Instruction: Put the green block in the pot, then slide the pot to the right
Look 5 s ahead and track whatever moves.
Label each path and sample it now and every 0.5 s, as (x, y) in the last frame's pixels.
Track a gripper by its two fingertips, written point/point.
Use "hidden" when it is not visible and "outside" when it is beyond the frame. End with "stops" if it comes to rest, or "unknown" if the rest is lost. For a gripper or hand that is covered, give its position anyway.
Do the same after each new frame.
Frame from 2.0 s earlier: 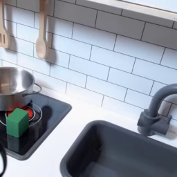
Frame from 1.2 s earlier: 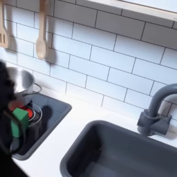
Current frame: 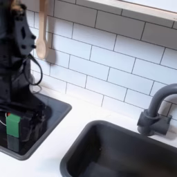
green block: (17, 123) (17, 123) (17, 123) (17, 123) (17, 123) (17, 123) (17, 123) (17, 123) (17, 124) (16, 124) (13, 111)
black robot gripper: (25, 140)/(0, 131) (27, 126)/(0, 118) (25, 119)/(0, 110) (26, 122)/(0, 113) (27, 126)/(1, 117) (27, 132)/(2, 123) (27, 137)/(1, 128) (28, 138)/(2, 130) (27, 138)/(4, 130) (24, 137)/(6, 130) (22, 124)/(3, 117)

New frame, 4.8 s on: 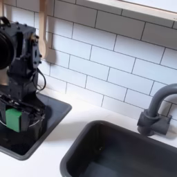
green block: (15, 118) (10, 100) (4, 84) (2, 74) (1, 65) (4, 66) (6, 68) (5, 75) (3, 85) (3, 90) (4, 93)
silver metal pot: (8, 88) (8, 88) (8, 88) (8, 88) (8, 88) (8, 88) (8, 88) (8, 88) (8, 88) (8, 89) (10, 93)
black robot gripper: (24, 131)/(5, 124) (20, 113)/(1, 106) (13, 95)/(0, 89) (12, 84)/(0, 79) (11, 74)/(0, 68) (14, 74)/(0, 69) (15, 76)/(0, 70) (16, 79)/(0, 71) (18, 82)/(0, 72) (18, 89)/(0, 77) (20, 99)/(0, 88)

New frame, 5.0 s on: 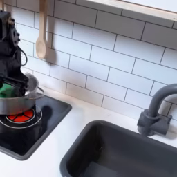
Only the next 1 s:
green block: (4, 93) (10, 100) (15, 107)
silver metal pot: (10, 93) (16, 100) (22, 106)
black robot gripper: (20, 99)/(0, 88) (26, 106)/(4, 96) (33, 112)/(11, 102)

